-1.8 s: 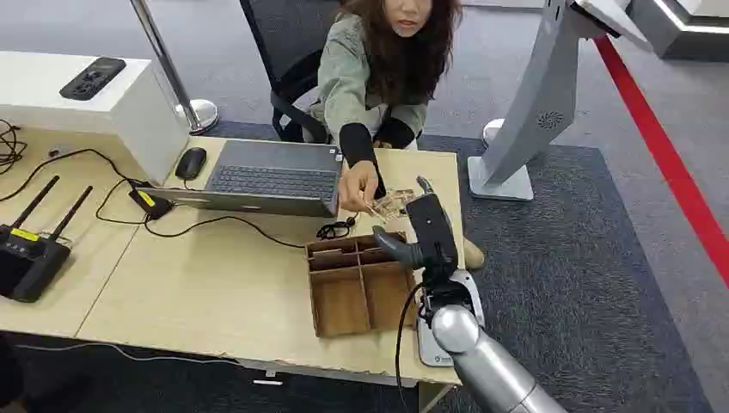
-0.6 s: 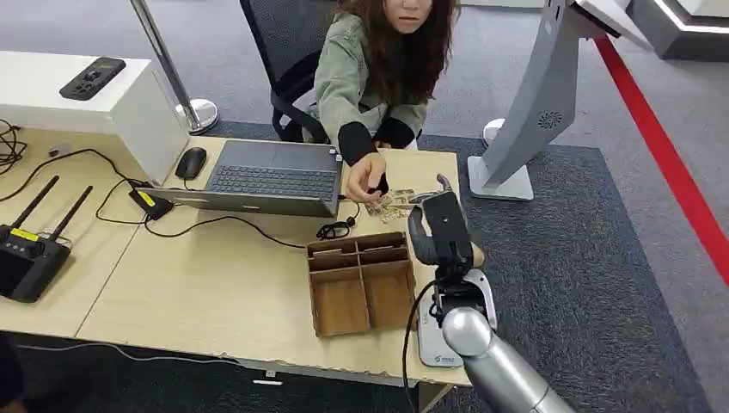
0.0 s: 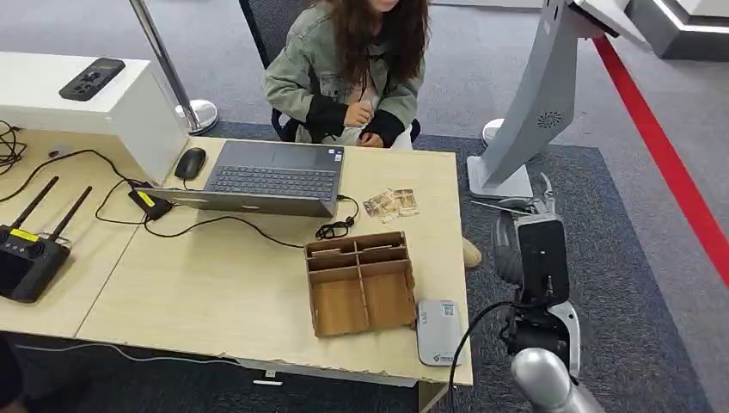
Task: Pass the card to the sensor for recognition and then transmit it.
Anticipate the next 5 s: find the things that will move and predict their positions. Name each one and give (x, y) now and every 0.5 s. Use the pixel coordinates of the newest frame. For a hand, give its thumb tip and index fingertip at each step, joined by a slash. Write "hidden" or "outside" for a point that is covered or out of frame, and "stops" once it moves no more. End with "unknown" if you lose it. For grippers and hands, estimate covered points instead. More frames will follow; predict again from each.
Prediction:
thin printed card: (500, 206) (492, 253) (468, 284) (461, 289) (454, 295) (451, 277) (460, 168) hidden hidden (388, 199) (389, 199)
five-fingered robot hand: (505, 212)/(500, 203) (501, 261)/(496, 248) (470, 290)/(462, 281) (465, 296)/(458, 286) (460, 303)/(454, 292) (456, 286)/(451, 275) (460, 177)/(451, 164) (437, 143)/(437, 128) (411, 131)/(421, 110) (378, 152)/(402, 118) (370, 182)/(385, 137)
human hand on the left: (370, 111)/(371, 116) (355, 120)/(355, 126) (336, 120)/(337, 126) (333, 118)/(334, 124) (330, 117)/(331, 122) (333, 114)/(334, 120) (359, 107)/(359, 113) (388, 109)/(389, 119) (400, 125)/(401, 137) (387, 163)/(388, 174) (370, 128)/(369, 135)
human hand on the right: (367, 136)/(360, 144) (355, 132)/(346, 140) (335, 131)/(325, 138) (332, 129)/(322, 136) (330, 127)/(320, 134) (333, 125)/(322, 132) (355, 123)/(345, 131) (369, 132)/(362, 139) (377, 138)/(371, 144) outside outside

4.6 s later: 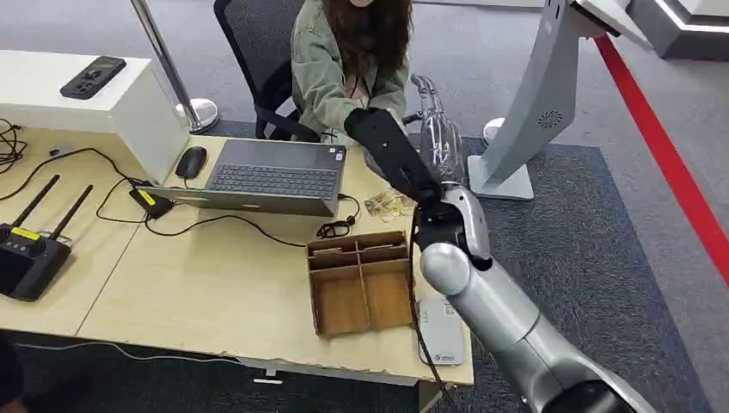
five-fingered robot hand: (371, 156)/(399, 120) (370, 188)/(381, 141) (368, 219)/(364, 163) (367, 251)/(346, 185) (375, 256)/(353, 191) (381, 260)/(358, 195) (382, 261)/(359, 197) (383, 261)/(359, 198) (386, 261)/(365, 199) stops
human hand on the left: (384, 171)/(385, 181) (366, 118)/(365, 123) (348, 64)/(346, 64) (330, 10)/(326, 6) (351, 26)/(346, 21) outside outside outside outside outside outside

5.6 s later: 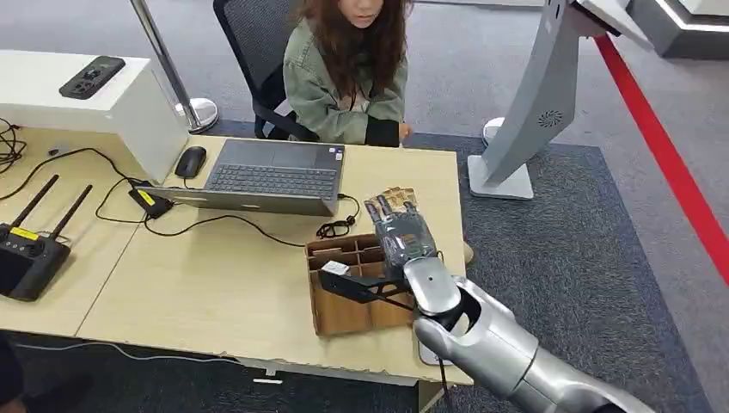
five-fingered robot hand: (386, 261)/(368, 204) (390, 260)/(374, 205) (391, 259)/(376, 205) (393, 259)/(377, 205) (395, 257)/(380, 205) (396, 257)/(382, 205) (396, 257)/(383, 205) (396, 257)/(383, 207) (394, 256)/(382, 213) (392, 256)/(381, 218) (389, 256)/(379, 222)

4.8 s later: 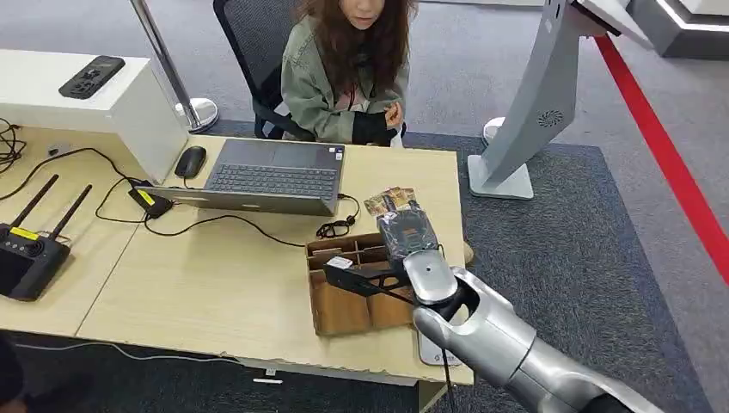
yellow patterned card: (379, 250) (379, 250) (379, 250) (379, 250) (379, 250) (379, 249) (377, 243) hidden hidden hidden (382, 168)
five-fingered robot hand: (391, 256)/(380, 221) (387, 256)/(377, 222) (384, 256)/(373, 223) (381, 255)/(370, 226) (379, 254)/(368, 227) (378, 253)/(367, 227) (376, 248)/(366, 223) (376, 229)/(368, 203) (381, 213)/(379, 181) (388, 199)/(392, 159) (394, 185)/(404, 137)
human hand on the left: (396, 105)/(400, 112) (396, 105)/(400, 112) (396, 105)/(400, 112) (396, 104)/(400, 111) (374, 101)/(382, 119) (318, 95)/(338, 140) (303, 82)/(335, 133) (265, 60)/(304, 101) (261, 59)/(299, 94) (266, 63)/(303, 94) (271, 67)/(306, 94)
human hand on the right: outside outside outside outside outside (444, 140)/(437, 156) (434, 146)/(429, 195) (407, 165)/(398, 198) (400, 167)/(393, 191) (399, 164)/(397, 184) (399, 161)/(400, 177)

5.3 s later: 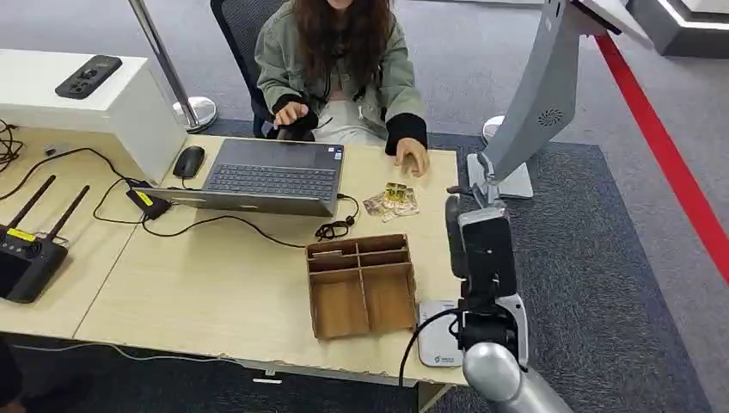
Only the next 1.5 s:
five-fingered robot hand: (452, 199)/(448, 189) (505, 295)/(483, 250) (508, 298)/(487, 274) (465, 289)/(489, 273)
human hand on the left: (305, 111)/(292, 119) (301, 137)/(288, 143) (302, 136)/(291, 142) (303, 123)/(303, 131)
human hand on the right: (399, 162)/(419, 175) outside outside (322, 131)/(318, 139)

